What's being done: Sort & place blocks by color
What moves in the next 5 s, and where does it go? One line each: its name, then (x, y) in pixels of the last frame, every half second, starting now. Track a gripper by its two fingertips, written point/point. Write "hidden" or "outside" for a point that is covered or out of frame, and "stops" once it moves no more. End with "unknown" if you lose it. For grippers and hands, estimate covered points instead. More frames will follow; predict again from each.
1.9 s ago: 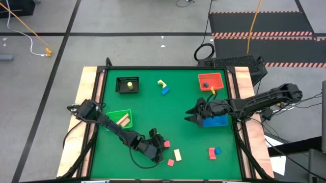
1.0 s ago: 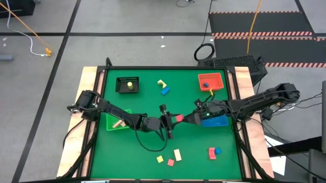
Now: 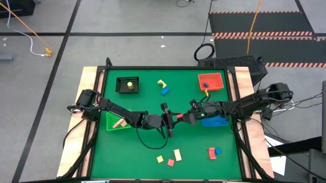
red cube: (180, 116) (181, 115) (191, 101) (197, 108) (207, 117) (214, 122) stops
blue rectangular block: (165, 91) (165, 91) (165, 91) (165, 91) (165, 91) (165, 91) (165, 91) (165, 91) (165, 90) (167, 91) (172, 97)
robot's left gripper: (181, 115)/(182, 119) (180, 111)/(183, 123) (179, 108)/(184, 120) (179, 107)/(184, 118) (174, 98)/(180, 106) (168, 91)/(174, 98) (160, 86)/(166, 90) (161, 89)/(166, 93) (161, 90)/(166, 95) (162, 92)/(164, 95) (169, 102)/(171, 105)
robot's right gripper: (178, 120)/(178, 119) (179, 117)/(179, 116) (188, 103)/(190, 102) (194, 111)/(195, 110) (206, 121)/(208, 119) (205, 121)/(209, 117) (199, 118)/(201, 114) (197, 116)/(198, 113) (197, 116)/(197, 112) (196, 115)/(197, 111) (193, 108)/(196, 105)

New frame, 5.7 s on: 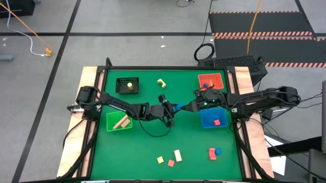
blue rectangular block: (179, 107) (179, 107) (181, 103) (193, 96) (204, 88) (208, 85) stops
robot's left gripper: (178, 105)/(180, 110) (179, 106)/(180, 110) (179, 102)/(183, 111) (173, 91)/(178, 99) (163, 83)/(169, 89) (158, 80)/(165, 82) (162, 82)/(168, 84) (165, 84)/(171, 84) (160, 83)/(167, 80) (160, 85)/(167, 80) (161, 88)/(166, 82)
robot's right gripper: (180, 108)/(182, 107) (180, 109)/(181, 108) (182, 104)/(183, 103) (198, 87)/(199, 87) (210, 81)/(210, 81) (208, 80)/(214, 78) stops

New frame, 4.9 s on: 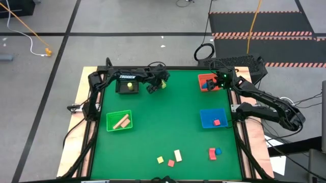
yellow arch block: (162, 83) (162, 84) (162, 85) (151, 86) (133, 86) (129, 85) (127, 87) hidden (124, 85) stops
robot's left gripper: (160, 88)/(166, 82) (160, 87)/(163, 83) (163, 85)/(164, 84) (147, 82)/(148, 81) (125, 83)/(126, 82) (121, 83)/(127, 79) (127, 83)/(138, 78) (140, 83)/(147, 85) (152, 95)/(156, 99) (164, 139)/(164, 145) (161, 155)/(161, 163)

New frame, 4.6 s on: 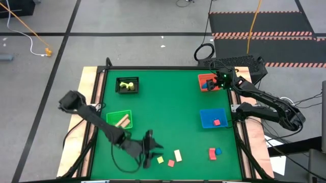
yellow cube: (160, 160) (160, 160) (160, 160) (160, 158) (162, 148) (148, 124) (137, 105) hidden hidden hidden (129, 88)
robot's left gripper: (164, 147)/(164, 153) (161, 155)/(161, 165) (162, 157)/(160, 168) (162, 153)/(162, 162) (163, 147)/(164, 152) (151, 127)/(153, 131) (133, 97)/(137, 100) (128, 82)/(131, 83) (126, 85)/(130, 86) (132, 85)/(138, 86) (155, 105)/(158, 111)

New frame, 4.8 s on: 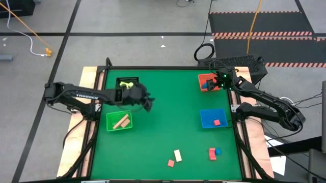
robot's left gripper: (150, 94)/(154, 98) (158, 117)/(159, 123) (157, 116)/(159, 122) (157, 115)/(159, 122) (156, 113)/(159, 120) (156, 112)/(159, 119) (156, 113)/(159, 119) (155, 114)/(158, 121) (155, 114)/(157, 121) (153, 117)/(155, 124) (153, 119)/(155, 126)
robot's right gripper: (207, 80)/(214, 78) (207, 80)/(214, 78) (204, 73)/(210, 72) (198, 76)/(201, 75) (191, 91)/(189, 90) (192, 96)/(189, 93) (194, 113)/(189, 107) (196, 124)/(198, 117) (209, 146)/(215, 143) (207, 150)/(214, 148) (209, 153)/(215, 150)

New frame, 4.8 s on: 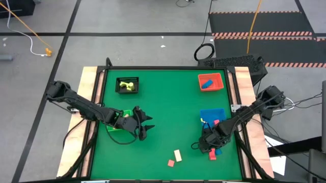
red arch block: (212, 154) (214, 154) (210, 156) (199, 141) (200, 120) (208, 114) (209, 116) (205, 118) stops
robot's left gripper: (153, 119)/(155, 126) (153, 119)/(155, 126) (153, 119)/(155, 126) (153, 119)/(155, 126) (153, 118)/(155, 125) (153, 113)/(156, 120) (153, 108)/(157, 114) stops
robot's right gripper: (209, 152)/(215, 150) (211, 152)/(214, 150) (209, 153)/(211, 151) (193, 137)/(193, 135) (196, 116)/(197, 114) (209, 113)/(210, 110) (211, 118)/(212, 114) (212, 128)/(213, 122) (218, 149)/(217, 143) (221, 154)/(217, 147) (222, 154)/(218, 148)

